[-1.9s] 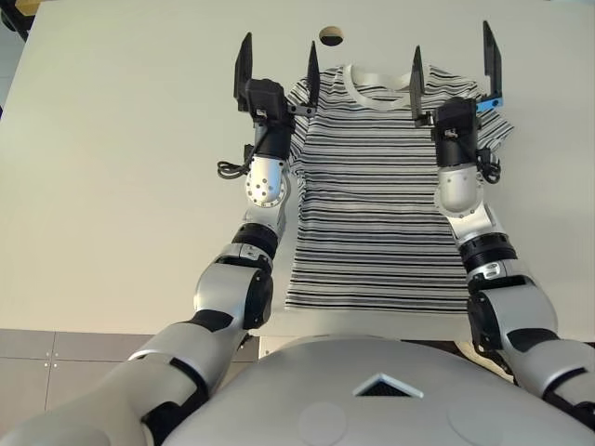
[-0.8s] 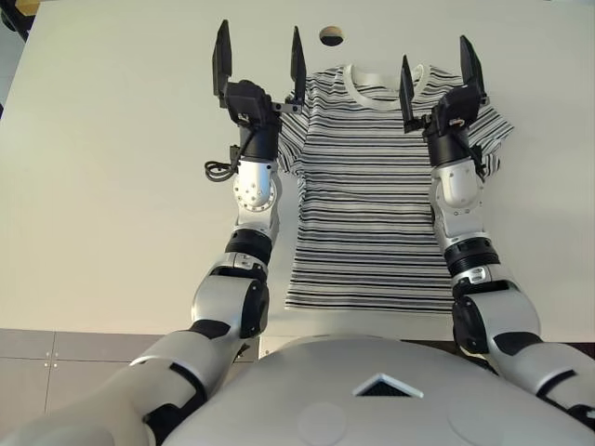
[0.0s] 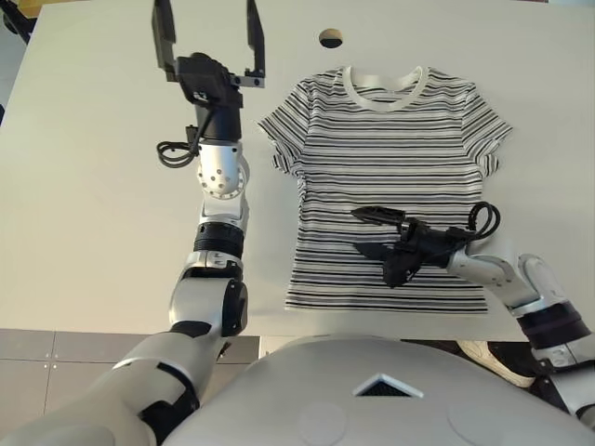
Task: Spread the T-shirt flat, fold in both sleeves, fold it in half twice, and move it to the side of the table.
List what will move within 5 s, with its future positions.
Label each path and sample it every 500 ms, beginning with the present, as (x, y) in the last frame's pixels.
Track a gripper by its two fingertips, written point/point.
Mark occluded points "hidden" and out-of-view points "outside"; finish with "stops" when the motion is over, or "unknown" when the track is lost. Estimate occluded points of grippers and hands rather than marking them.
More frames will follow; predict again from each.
black and white striped T-shirt: (386, 187) (384, 199) (384, 199) (384, 199) (384, 199) (384, 199) (386, 200) (390, 202) stops
left gripper: (158, 0)/(250, 0) (133, 0)/(215, 19) (209, 52)/(242, 86) (272, 97)/(265, 139) (279, 110)/(271, 135) (273, 119)/(271, 130) (286, 119)/(284, 128) (323, 94)/(320, 103) (335, 86)/(338, 107) (296, 7)/(318, 41) (292, 27)/(315, 59)
right gripper: (353, 244)/(351, 212) (341, 250)/(340, 216) (369, 184)/(405, 133) (392, 132)/(457, 68) (394, 131)/(459, 71) (404, 129)/(471, 71) (427, 126)/(498, 72) (438, 131)/(503, 87) (507, 108)/(567, 69) (543, 143)/(550, 97) (505, 140)/(508, 98)

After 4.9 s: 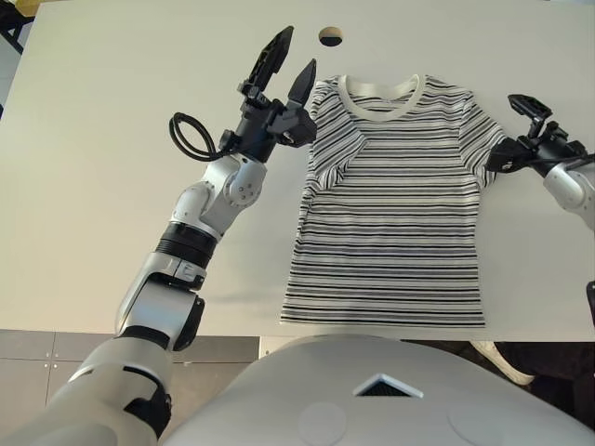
black and white striped T-shirt: (391, 202) (391, 202) (391, 202) (392, 200) (386, 204) (382, 208) stops
left gripper: (292, 26)/(314, 59) (294, 29)/(316, 61) (296, 31)/(318, 64) (297, 36)/(319, 68) (309, 58)/(326, 88) (317, 74)/(332, 103) (291, 72)/(309, 102) (292, 131)/(304, 158) (301, 206)/(305, 228) (311, 281)/(306, 299) (315, 299)/(310, 308)
right gripper: (505, 140)/(509, 96) (504, 137)/(506, 108) (503, 134)/(504, 121) (503, 101)/(504, 92) (475, 114)/(475, 105) (433, 127)/(432, 118) (436, 142)/(442, 122) (446, 190)/(451, 169) (454, 245)/(455, 227) (463, 299)/(459, 285) (456, 306)/(452, 297)

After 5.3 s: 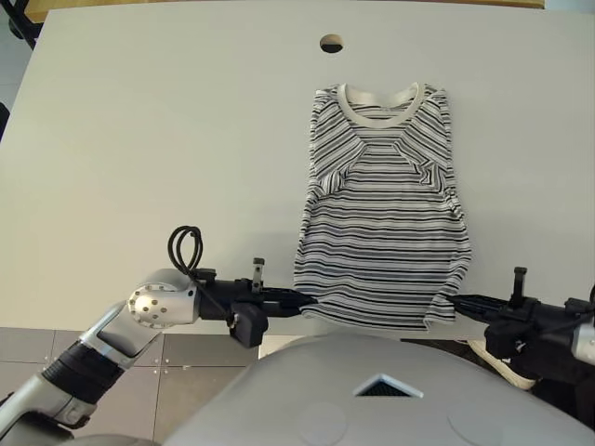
black and white striped T-shirt: (381, 212) (380, 172) (385, 155) (387, 143) (380, 145) (380, 150) (370, 172) (352, 193) (352, 190) (369, 189) (381, 191)
left gripper: (317, 300)/(312, 304) (314, 193)/(311, 200) (317, 140)/(317, 147) (307, 92)/(313, 102) (250, 54)/(277, 74) (206, 30)/(253, 46) (187, 41)/(239, 55) (184, 35)/(238, 50) (207, 27)/(259, 45) (216, 16)/(267, 36) (242, 83)/(274, 107)
right gripper: (450, 303)/(446, 297) (475, 197)/(475, 189) (472, 140)/(476, 133) (468, 94)/(479, 84) (454, 130)/(477, 107) (442, 197)/(454, 172) (395, 233)/(396, 210) (348, 218)/(346, 191) (355, 140)/(361, 109) (385, 132)/(400, 107) (421, 175)/(439, 145)

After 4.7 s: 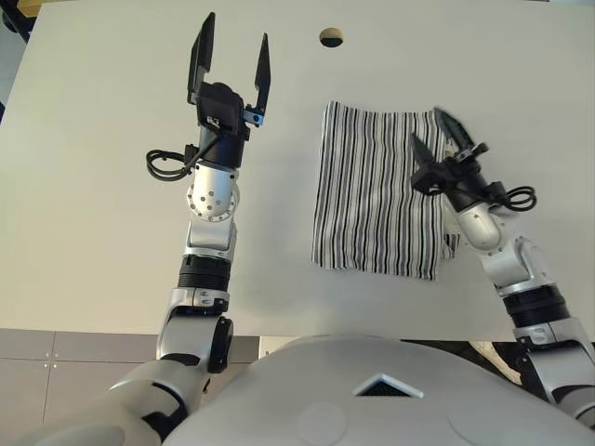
black and white striped T-shirt: (381, 191) (381, 191) (381, 191) (381, 191) (381, 191) (374, 210) (365, 211) (364, 172) (367, 161) (387, 138) (516, 158)
left gripper: (214, 12)/(266, 33) (261, 130)/(279, 156) (303, 225)/(294, 255) (324, 224)/(315, 252) (337, 231)/(329, 250) (327, 264)/(322, 273) (316, 243)/(313, 251) (311, 147)/(313, 159) (286, 110)/(301, 135) (205, 48)/(252, 74) (178, 29)/(241, 41)
right gripper: (412, 133)/(434, 108) (428, 203)/(441, 170) (440, 258)/(445, 220) (434, 253)/(432, 224) (430, 249)/(424, 232) (425, 264)/(420, 256) (421, 243)/(417, 234) (418, 156)/(423, 144) (397, 113)/(420, 85) (382, 102)/(402, 85) outside

